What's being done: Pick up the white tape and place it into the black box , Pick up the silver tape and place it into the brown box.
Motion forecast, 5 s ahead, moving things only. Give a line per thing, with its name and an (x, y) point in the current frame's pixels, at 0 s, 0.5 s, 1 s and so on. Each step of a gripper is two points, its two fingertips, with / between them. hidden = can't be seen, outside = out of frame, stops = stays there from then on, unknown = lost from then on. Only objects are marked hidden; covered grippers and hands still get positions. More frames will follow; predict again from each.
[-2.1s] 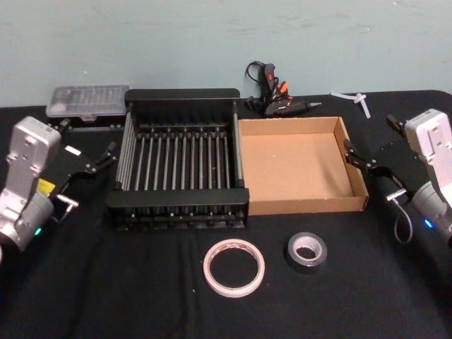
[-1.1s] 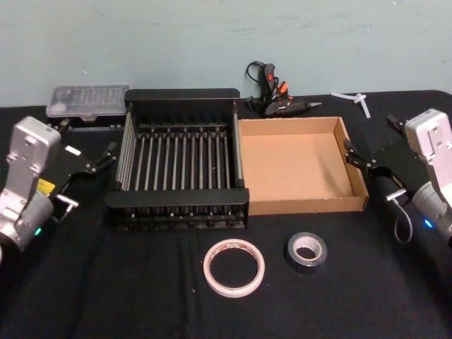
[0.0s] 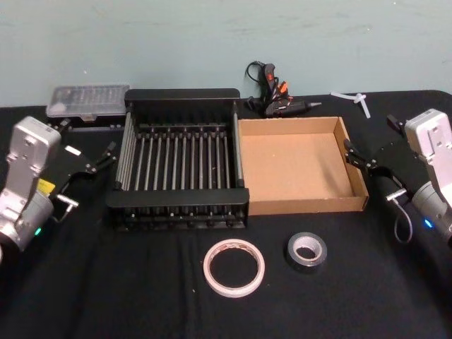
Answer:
robot's right gripper: (345, 137)/(385, 116) (345, 137)/(385, 116) (345, 137)/(385, 116) (345, 137)/(385, 116) (344, 138)/(384, 118) (340, 147)/(380, 127) (334, 170)/(374, 149) (327, 204)/(365, 182) (313, 235)/(349, 212) (306, 246)/(341, 223) (302, 241)/(337, 218)

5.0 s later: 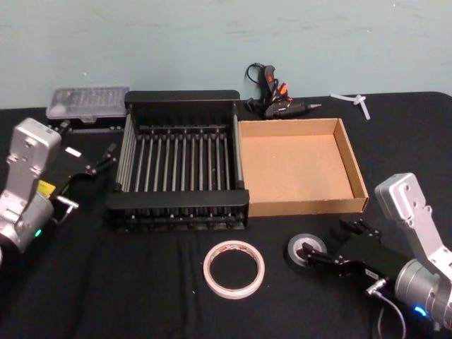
silver tape roll: (307, 252) (307, 252) (307, 252) (307, 252) (307, 252) (309, 251) (313, 250) (314, 238) (314, 218) (315, 178) (307, 154)
robot's right gripper: (302, 241)/(337, 218) (304, 242)/(338, 220) (303, 242)/(338, 220) (304, 243)/(338, 222) (304, 242)/(336, 222) (312, 237)/(329, 227) (319, 235)/(325, 231) (317, 232)/(323, 228) (319, 203)/(324, 199) (322, 155)/(329, 152) (314, 127)/(320, 124)

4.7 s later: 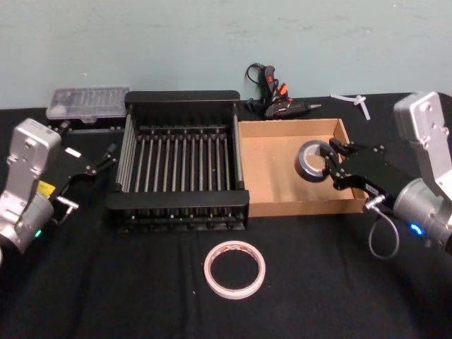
silver tape roll: (314, 161) (303, 150) (294, 143) (292, 151) (293, 152) (294, 157) stops
robot's right gripper: (321, 142)/(327, 139) (307, 120)/(313, 117) (298, 126)/(304, 124) (298, 135)/(303, 132) (298, 134)/(304, 132) (292, 136)/(307, 129) (284, 139)/(315, 125) (283, 140)/(317, 124) (285, 133)/(319, 117) (285, 148)/(319, 127) (284, 192)/(317, 166)

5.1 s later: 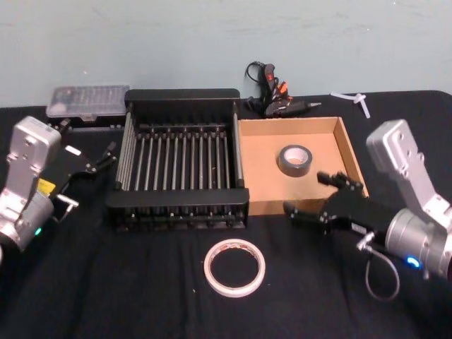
robot's right gripper: (282, 202)/(314, 175) (261, 246)/(291, 215) (241, 257)/(269, 224) (230, 258)/(257, 226) (229, 259)/(256, 228) stops

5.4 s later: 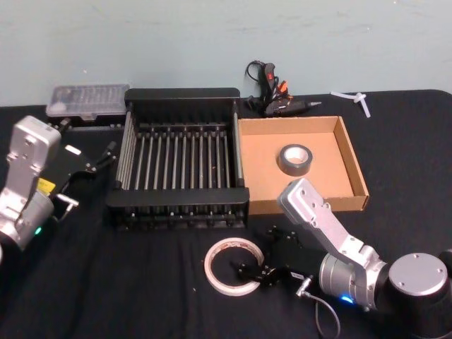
white tape roll: (235, 267) (234, 268) (237, 274) (238, 269) (238, 257) (237, 228) (228, 186) (209, 161) (192, 146) (190, 156) (192, 169)
robot's right gripper: (231, 259)/(254, 233) (238, 252)/(248, 241) (243, 248)/(246, 245) (243, 244)/(246, 240) (243, 233)/(246, 228) (245, 198)/(249, 194) (238, 155)/(242, 151) (221, 131)/(225, 128) (202, 125)/(206, 122) (200, 129)/(204, 127) (194, 131)/(207, 122)

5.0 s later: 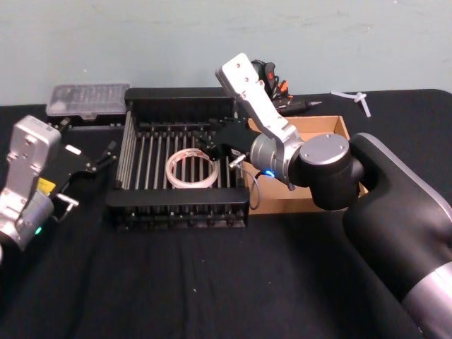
robot's right gripper: (194, 131)/(207, 122) (186, 137)/(214, 117) (195, 131)/(228, 108) (241, 114)/(278, 93) (300, 124)/(339, 109) (314, 138)/(353, 125) stops

